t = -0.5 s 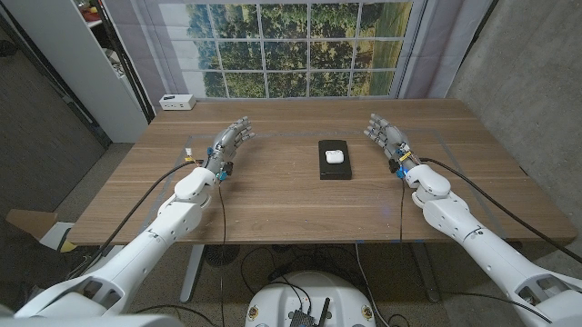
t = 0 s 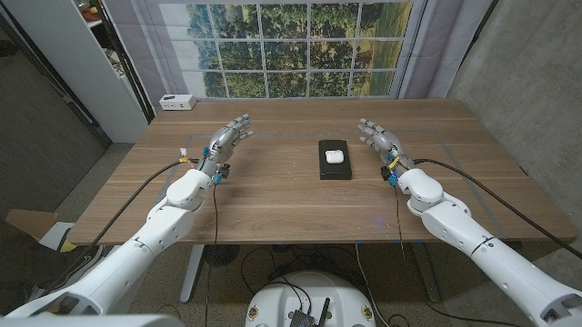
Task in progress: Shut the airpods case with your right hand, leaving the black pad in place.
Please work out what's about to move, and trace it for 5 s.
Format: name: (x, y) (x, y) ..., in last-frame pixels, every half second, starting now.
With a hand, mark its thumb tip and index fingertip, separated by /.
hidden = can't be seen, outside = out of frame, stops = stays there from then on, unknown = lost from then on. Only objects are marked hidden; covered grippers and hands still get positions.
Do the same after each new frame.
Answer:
left robot hand: (252, 133)/(247, 115) (251, 129)/(249, 113) (250, 126)/(250, 110) (251, 123)/(253, 106) (252, 122)/(254, 105) (253, 122)/(256, 106) (254, 121)/(257, 106) (255, 120)/(259, 106) (256, 119)/(261, 105) (258, 118)/(264, 105) (260, 117)/(267, 104)
right robot hand: (360, 138)/(362, 120) (352, 147)/(363, 133) (343, 156)/(364, 146) (335, 163)/(361, 154) (328, 161)/(355, 154) (326, 163)/(352, 157) (325, 162)/(352, 156) (324, 160)/(351, 155) stops

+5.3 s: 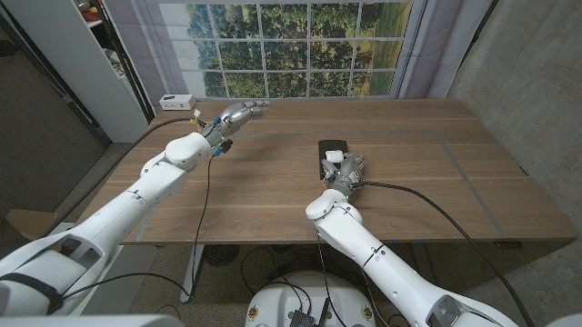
white AirPods case: (335, 156) (335, 156) (336, 156) (337, 155) (335, 151) (334, 147) (330, 142) (321, 136) (316, 135) stops
left robot hand: (262, 116)/(268, 104) (264, 117)/(271, 104) (264, 118)/(271, 105) (266, 119)/(273, 107) (272, 121)/(281, 110) (279, 123)/(288, 113) (287, 127)/(298, 119) (296, 133)/(307, 125) (299, 133)/(308, 126) (296, 129)/(304, 121) (294, 124)/(300, 116)
right robot hand: (323, 161)/(346, 154) (326, 163)/(346, 155) (328, 163)/(347, 156) (330, 162)/(347, 155) (328, 158)/(346, 150) (327, 154)/(345, 146) (324, 150)/(342, 140) (318, 146)/(333, 134) (313, 144)/(327, 132) stops

